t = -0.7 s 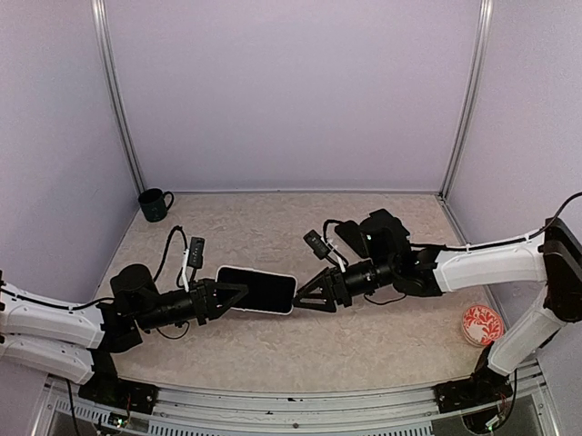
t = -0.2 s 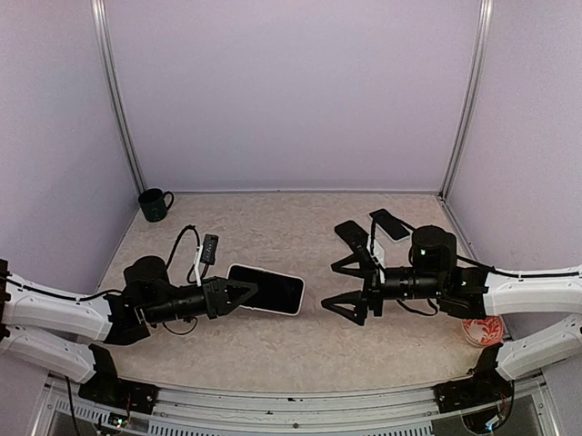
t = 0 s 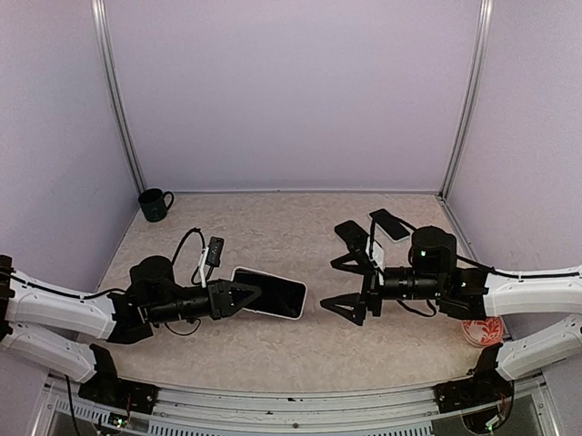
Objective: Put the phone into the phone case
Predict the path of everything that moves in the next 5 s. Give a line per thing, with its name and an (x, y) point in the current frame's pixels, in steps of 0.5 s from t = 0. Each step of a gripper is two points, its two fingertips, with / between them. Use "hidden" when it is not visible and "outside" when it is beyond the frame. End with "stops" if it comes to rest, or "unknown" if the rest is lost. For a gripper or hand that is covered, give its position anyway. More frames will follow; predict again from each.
black phone in white case: (269, 293) (277, 298) (284, 303) (285, 303) (285, 303) (283, 303) (281, 303) (279, 303) (289, 276) (300, 258) (308, 255)
robot's left gripper: (258, 291)/(260, 291) (270, 297)/(272, 297) (275, 301)/(277, 302) (275, 302)/(277, 302) (275, 302)/(277, 302) (275, 302)/(277, 303) (274, 300)/(280, 300) (253, 281)/(268, 280) (223, 274)/(236, 269) (221, 277)/(234, 272) (221, 278)/(234, 273)
robot's right gripper: (321, 304)/(331, 265) (302, 322)/(311, 278) (286, 328)/(297, 284) (283, 333)/(294, 290) (275, 330)/(289, 287) (279, 327)/(289, 293) (279, 328)/(290, 294) (278, 325)/(290, 292) (289, 296)/(307, 270) (298, 269)/(321, 253) (299, 267)/(323, 256)

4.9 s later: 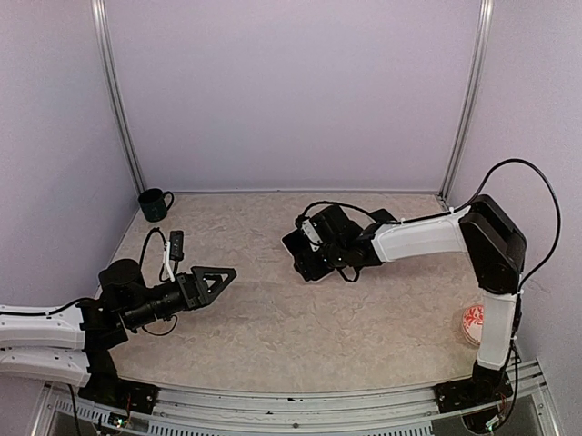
robot's left gripper: (221, 278)/(234, 272) (221, 279)/(234, 273) (222, 281)/(236, 275) (223, 281)/(237, 275) (224, 282)/(238, 276) (226, 284)/(241, 278) (226, 283)/(241, 277) (225, 283)/(240, 277) (211, 268)/(233, 261) (177, 240)/(207, 230) (151, 240)/(180, 226)
robot's right gripper: (298, 266)/(321, 254) (303, 265)/(326, 255) (306, 265)/(328, 255) (305, 264)/(328, 254) (304, 265)/(327, 254) (303, 264)/(327, 253) (299, 265)/(327, 253) (300, 262)/(328, 249) (322, 245)/(352, 232) (386, 218)/(419, 212) (423, 231)/(457, 228)

